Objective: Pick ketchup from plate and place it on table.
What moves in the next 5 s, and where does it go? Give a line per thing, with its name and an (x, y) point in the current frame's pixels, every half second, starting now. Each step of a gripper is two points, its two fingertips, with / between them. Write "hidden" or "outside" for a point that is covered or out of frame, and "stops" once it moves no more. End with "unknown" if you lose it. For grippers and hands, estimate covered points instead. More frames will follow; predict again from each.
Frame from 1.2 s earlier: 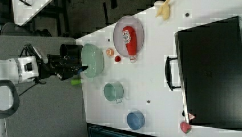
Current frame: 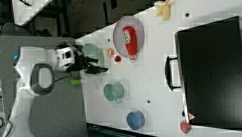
red ketchup bottle: (130, 43) (130, 43) (130, 43) (129, 41) (129, 40) (124, 42) (112, 48) (108, 56) (111, 63) (122, 68) (133, 74)
black robot gripper: (108, 70)/(98, 61) (122, 59)/(114, 54) (132, 51)/(126, 48) (134, 47)/(126, 45) (135, 43)/(127, 42) (132, 43)/(122, 42) (120, 49)/(111, 47) (116, 59)/(106, 56) (118, 67)/(107, 63) (126, 71)/(115, 66) (134, 76)/(122, 68)

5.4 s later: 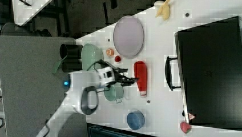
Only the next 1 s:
black robot gripper: (139, 79)/(128, 70) (112, 78)/(104, 68) (86, 78)/(82, 66)

